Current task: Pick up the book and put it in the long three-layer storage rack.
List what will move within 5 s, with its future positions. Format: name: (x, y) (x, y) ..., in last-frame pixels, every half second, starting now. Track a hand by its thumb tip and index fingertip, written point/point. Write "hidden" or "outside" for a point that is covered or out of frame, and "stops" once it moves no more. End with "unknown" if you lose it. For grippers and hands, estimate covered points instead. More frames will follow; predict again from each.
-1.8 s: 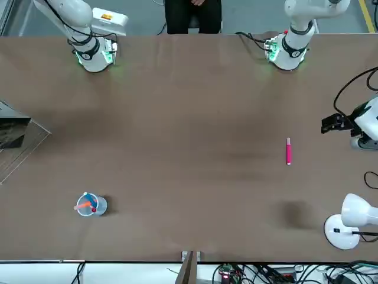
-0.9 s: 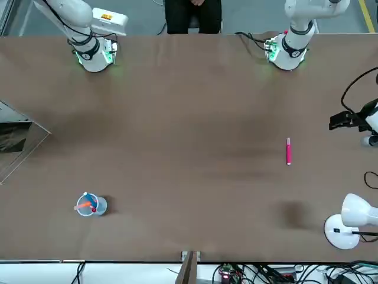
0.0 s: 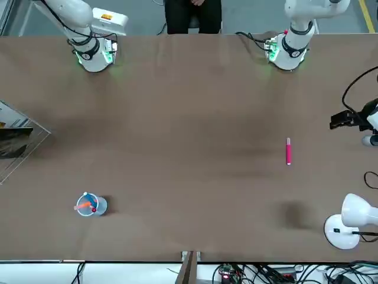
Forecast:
dark-covered book: (11, 143) (10, 146) (9, 147) (8, 150) (8, 151) (8, 151) (8, 151) (8, 151) (8, 150) (10, 147) (12, 143)

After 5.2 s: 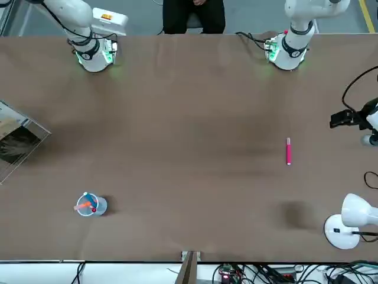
hand on the right: (194, 1)/(196, 5) (194, 1)/(196, 4) (194, 1)/(196, 4) (193, 1)/(196, 5) (193, 1)/(195, 5) (192, 2)/(195, 6) (198, 7)/(202, 13) (203, 10)/(208, 16) (204, 8)/(211, 15) (205, 7)/(213, 14) (203, 3)/(209, 11)

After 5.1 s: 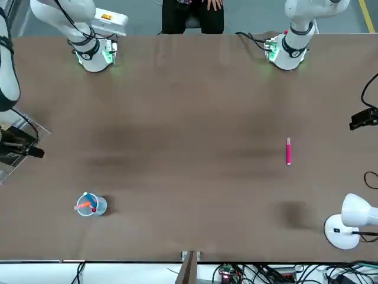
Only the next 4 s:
hand on the right: (203, 2)/(209, 10) (203, 3)/(209, 11) (203, 3)/(209, 11) (203, 3)/(209, 11) (203, 3)/(209, 11) (203, 3)/(208, 11) (202, 4)/(206, 11) (200, 4)/(201, 9) (197, 1)/(197, 5)

